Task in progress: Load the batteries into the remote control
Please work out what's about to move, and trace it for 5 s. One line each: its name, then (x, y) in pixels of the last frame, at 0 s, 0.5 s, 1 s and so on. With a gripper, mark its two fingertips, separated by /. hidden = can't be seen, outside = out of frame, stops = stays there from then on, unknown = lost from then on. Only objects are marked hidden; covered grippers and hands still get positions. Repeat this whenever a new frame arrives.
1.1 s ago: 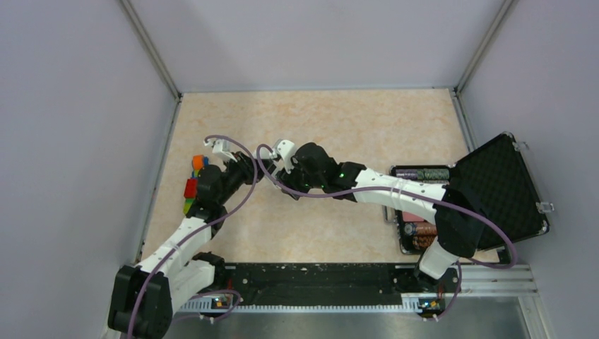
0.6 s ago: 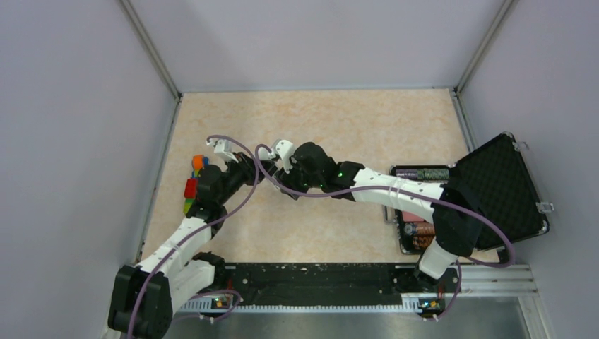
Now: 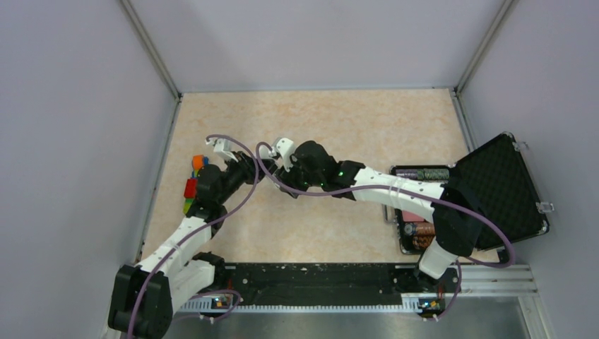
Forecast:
white and red remote control: (271, 169) (271, 169) (270, 168) (265, 165) (263, 162) (263, 157) (262, 151) (260, 145) (260, 144) (258, 141) (256, 139)
robot's left gripper: (270, 160)/(273, 160) (270, 159)/(273, 159) (269, 159)/(272, 158) (266, 157)/(269, 156) (266, 157)/(268, 154) (263, 156)/(265, 153) (261, 148)/(262, 145) (260, 137)/(260, 134) (260, 138)/(260, 134) (259, 135)/(258, 131) (258, 132)/(256, 128)
robot's right gripper: (282, 186)/(289, 176) (282, 185)/(289, 175) (280, 184)/(288, 175) (277, 181)/(286, 171) (275, 185)/(289, 170) (273, 175)/(292, 159) (280, 161)/(301, 158) (275, 151)/(290, 155) (275, 151)/(285, 154) (269, 147)/(277, 150) (262, 142)/(267, 144)

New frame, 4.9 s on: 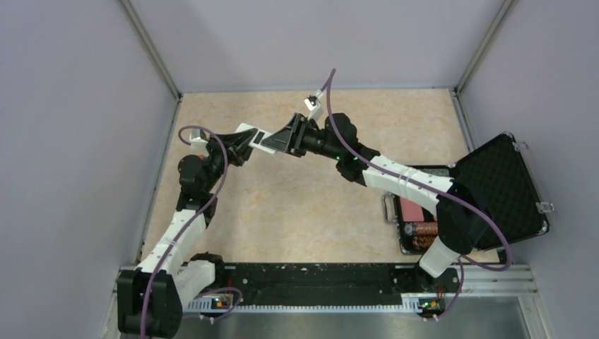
white and red remote control: (256, 139) (256, 139) (261, 144) (268, 157) (268, 156) (291, 156) hidden (358, 161) stops
robot's left gripper: (258, 132)/(256, 129) (258, 132)/(256, 128) (263, 135)/(264, 133) (272, 149)/(272, 148) (271, 146)/(271, 145) (259, 151)/(271, 146) (234, 157)/(255, 154) (239, 156)/(259, 155) (236, 163)/(256, 155) (212, 183)/(234, 168) (187, 193)/(210, 179)
robot's right gripper: (262, 143)/(268, 145) (258, 143)/(269, 147) (278, 149)/(291, 146) (275, 173)/(280, 166) (271, 168)/(272, 168) (282, 168)/(284, 168) (355, 165)/(358, 165) (366, 167)/(369, 165) (353, 174)/(364, 169) (349, 159)/(374, 157) (440, 152)/(472, 164)

